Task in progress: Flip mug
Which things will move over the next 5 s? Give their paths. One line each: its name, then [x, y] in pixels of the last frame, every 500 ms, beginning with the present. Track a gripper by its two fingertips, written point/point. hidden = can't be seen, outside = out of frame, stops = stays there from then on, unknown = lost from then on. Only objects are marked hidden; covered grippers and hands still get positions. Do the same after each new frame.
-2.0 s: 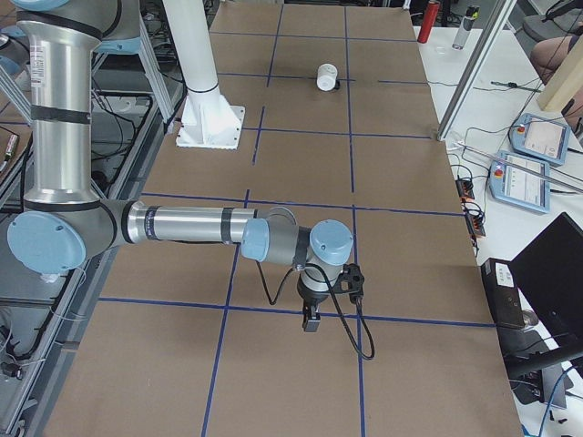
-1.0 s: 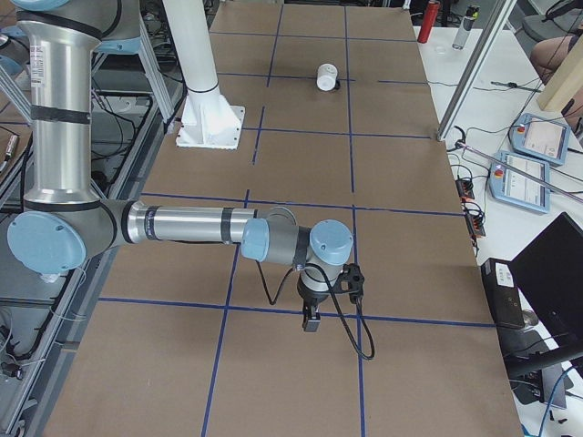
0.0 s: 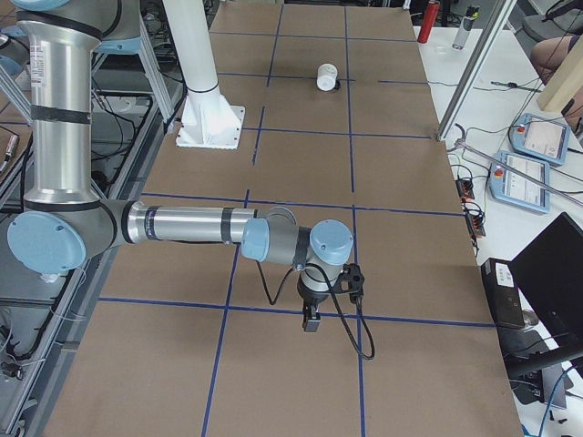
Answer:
right gripper: outside outside outside [332, 46]/[336, 43] [330, 54]/[332, 53] [327, 63]/[328, 64] [326, 65]/[327, 67] [326, 66]/[326, 68] [325, 66]/[325, 67] [327, 64]/[326, 65] [337, 73]/[336, 73]

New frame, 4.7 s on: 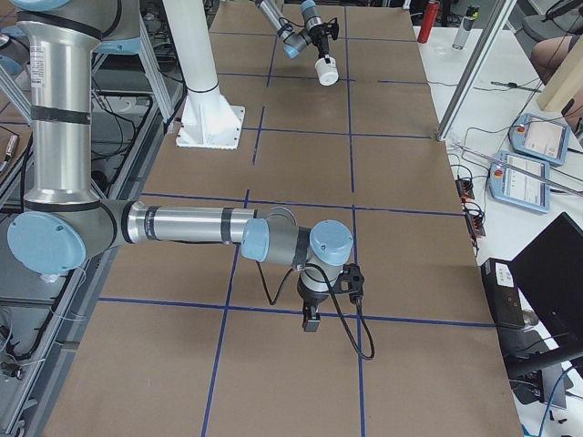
white mug: [327, 71] [338, 84] [342, 97] [330, 108] [322, 118] stops
right gripper: [328, 63]/[327, 64] [341, 78]/[340, 78] [347, 93]/[345, 92] [335, 110]/[334, 108] [327, 122]/[326, 120] [324, 123]/[323, 120] [324, 114]/[324, 111] [325, 104]/[325, 102] [333, 84]/[333, 81] [348, 54]/[348, 51] outside

